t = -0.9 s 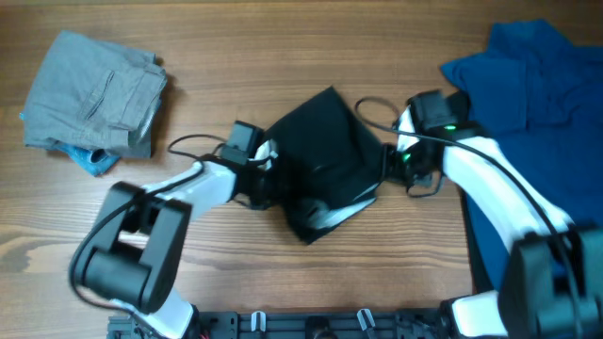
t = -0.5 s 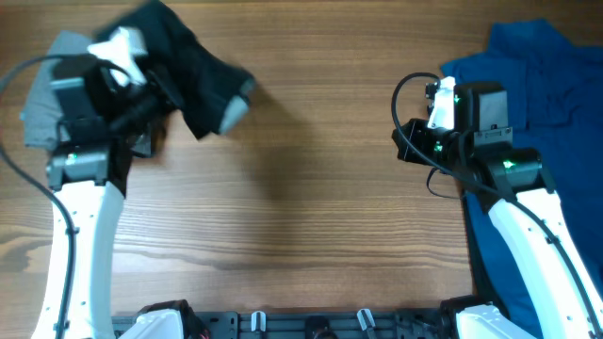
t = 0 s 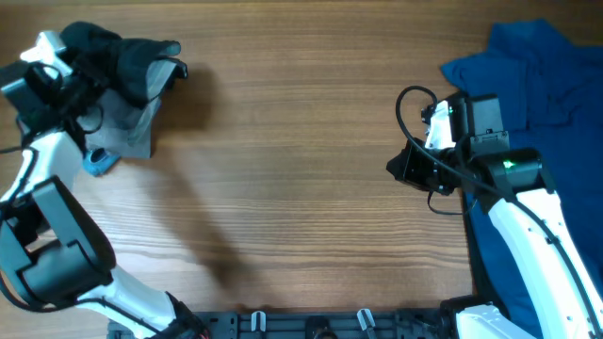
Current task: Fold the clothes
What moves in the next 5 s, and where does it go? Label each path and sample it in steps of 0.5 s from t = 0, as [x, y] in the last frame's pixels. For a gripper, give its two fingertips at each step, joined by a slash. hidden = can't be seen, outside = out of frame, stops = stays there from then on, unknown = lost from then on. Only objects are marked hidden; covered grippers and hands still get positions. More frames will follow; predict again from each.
black folded shorts: [117, 66] [86, 89] [85, 95] [85, 101] stops
robot's left gripper: [112, 52]/[112, 51] [71, 133]/[80, 99] [84, 103]/[88, 98] [113, 104]/[118, 100] [149, 92]/[206, 105] [141, 129]/[209, 157] [141, 129]/[209, 158] [141, 129]/[209, 158] [141, 129]/[209, 158] [139, 129]/[207, 157] [93, 120]/[169, 131]
robot's right gripper: [389, 167]/[390, 167] [388, 159]/[389, 159] [388, 161]/[389, 162] [391, 164]/[391, 164] [448, 189]/[474, 178] [433, 225]/[488, 202] [438, 171]/[502, 151] [398, 190]/[448, 169] [393, 190]/[441, 170] stops

